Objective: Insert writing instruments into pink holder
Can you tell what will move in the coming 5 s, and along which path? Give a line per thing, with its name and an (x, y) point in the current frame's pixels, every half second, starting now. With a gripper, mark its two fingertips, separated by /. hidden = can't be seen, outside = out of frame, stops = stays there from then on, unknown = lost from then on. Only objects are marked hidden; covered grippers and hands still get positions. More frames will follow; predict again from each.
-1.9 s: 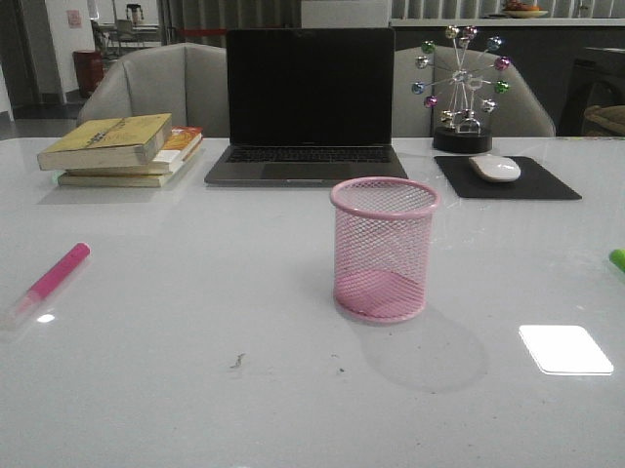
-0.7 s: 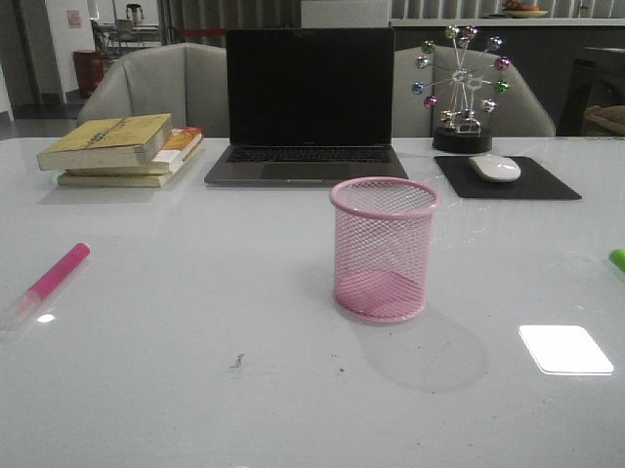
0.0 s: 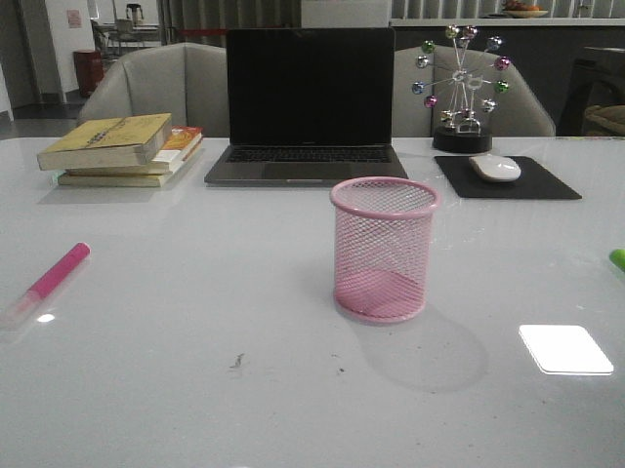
green marker pen: (619, 259) (619, 259) (619, 259) hidden hidden (588, 175) (401, 105) (375, 193) (377, 224) stops
robot's right gripper: outside outside outside outside outside (545, 143)/(576, 143) (354, 20)/(384, 22) (346, 134)/(379, 132) (383, 11)/(439, 13) (588, 34)/outside outside

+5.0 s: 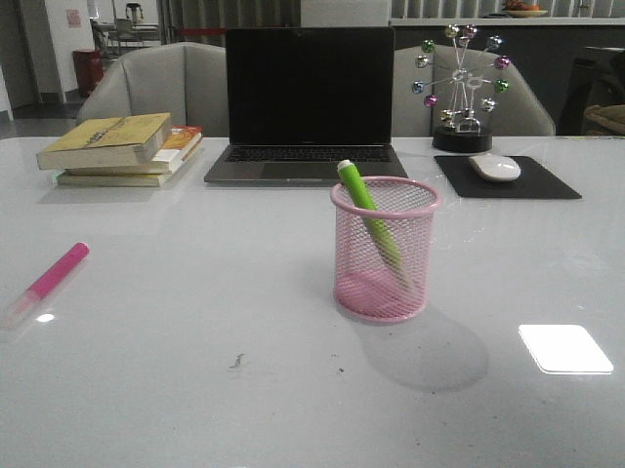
pink marker pen: (47, 284) (47, 284) (47, 284) (47, 284) (47, 284) (47, 286) (98, 191) (259, 121) (394, 118) (400, 207) (400, 230)
robot's left gripper: outside outside outside outside/(60, 226) (32, 256)/(96, 263) (60, 266)/(100, 268) (97, 204)/(117, 204) outside (432, 44)/(459, 41) (426, 121)/(467, 123) (350, 31)/(404, 29)

